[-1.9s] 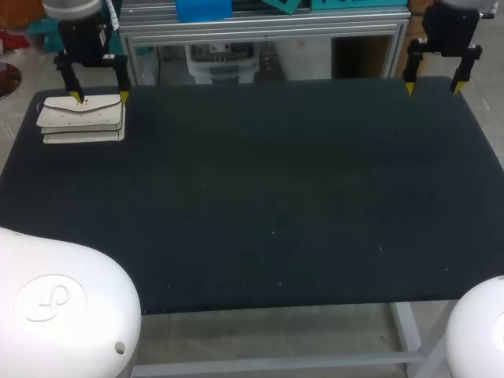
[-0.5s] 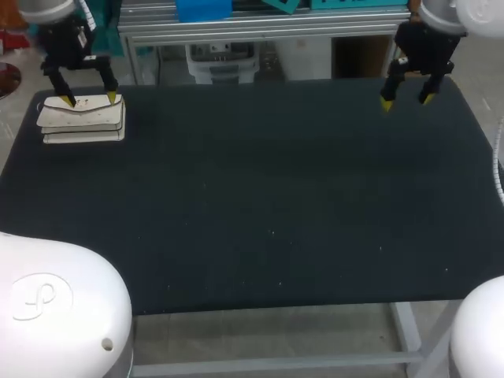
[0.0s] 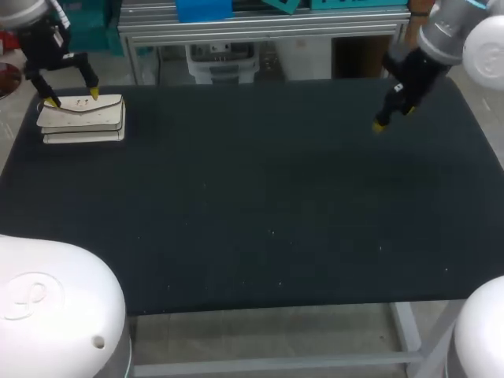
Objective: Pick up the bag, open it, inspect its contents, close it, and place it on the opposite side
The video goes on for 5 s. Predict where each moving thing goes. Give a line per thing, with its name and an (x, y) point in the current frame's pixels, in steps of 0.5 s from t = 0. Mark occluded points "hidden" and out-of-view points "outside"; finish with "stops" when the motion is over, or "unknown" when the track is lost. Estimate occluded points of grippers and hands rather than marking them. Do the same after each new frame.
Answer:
white flap handbag: (82, 119) (82, 119) (82, 119) (82, 119) (82, 119) (82, 119) (92, 122) (104, 125) (121, 131) (134, 136) (155, 147)
robot's left gripper: (75, 97) (69, 97) (50, 97) (41, 102) (44, 103) (45, 113) (48, 116) (57, 123) (88, 127) (97, 131) (116, 143)
robot's right gripper: (393, 117) (393, 122) (373, 136) (366, 153) (355, 156) (350, 162) (348, 163) (348, 164) (346, 165) (346, 165) (340, 167)

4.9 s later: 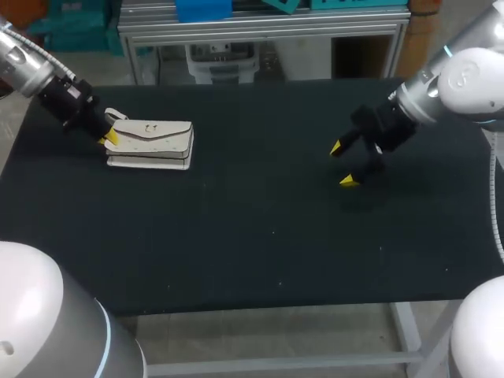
white flap handbag: (150, 143) (176, 161) (211, 167) (245, 172) (255, 172) (264, 171) stops
robot's left gripper: (110, 139) (137, 155) (180, 166) (206, 174) (223, 176) (227, 176) (202, 170) (188, 155) (184, 155) (196, 157) (197, 150)
robot's right gripper: (342, 165) (339, 171) (339, 171) (339, 171) (339, 171) (339, 171) (336, 166) (325, 159) (315, 159) (306, 159) (303, 163)

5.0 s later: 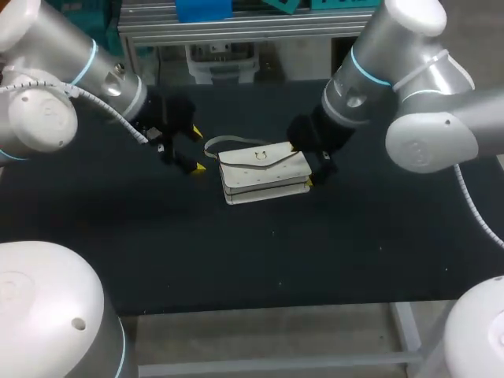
robot's left gripper: (197, 150) (205, 144) (208, 146) (212, 147) (220, 150) (223, 150) (232, 163) (237, 165) (241, 164) (242, 158) (236, 136)
robot's right gripper: (303, 163) (294, 166) (294, 165) (293, 166) (288, 177) stops

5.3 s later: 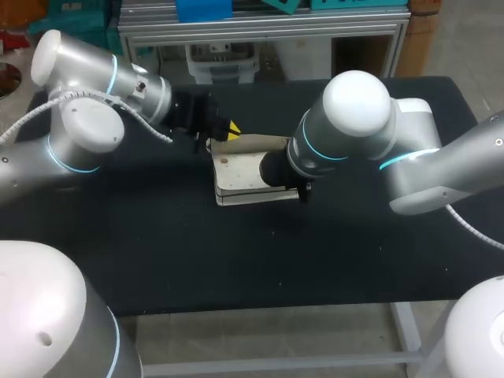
white flap handbag: (255, 168) (255, 171) (254, 166) (254, 164) (254, 161) (253, 155) (252, 148) (252, 145) (254, 147) (259, 152) (259, 152)
robot's left gripper: (234, 132) (239, 137) (240, 133) (240, 133) (241, 132) (240, 124) (235, 112) (236, 107) (238, 103) (242, 113) (242, 112)
robot's right gripper: (286, 179) (287, 179) (287, 179) (287, 179) (287, 179) (283, 174) (289, 154) (292, 138) (291, 139) (290, 132) (284, 131)

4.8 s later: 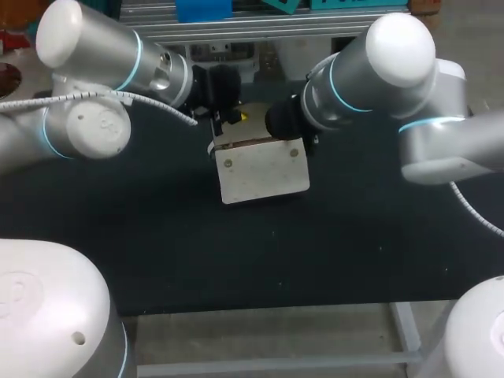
robot's right gripper: (285, 131) (279, 136) (277, 148) (279, 143) (275, 147) (273, 151) (272, 151) (272, 151) (272, 143) (273, 131) (280, 127)

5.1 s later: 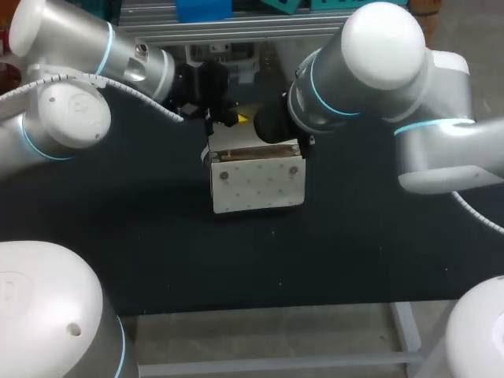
white flap handbag: (256, 158) (260, 159) (259, 163) (257, 168) (257, 169) (257, 170) (256, 171) (255, 170) (254, 171) (254, 177) (254, 178)
robot's left gripper: (241, 116) (245, 119) (245, 127) (244, 136) (246, 139) (247, 140) (244, 141) (244, 141) (242, 145) (247, 160) (243, 153)
robot's right gripper: (283, 130) (294, 149) (297, 174) (297, 190) (298, 194) (292, 185) (286, 180) (283, 181) stops

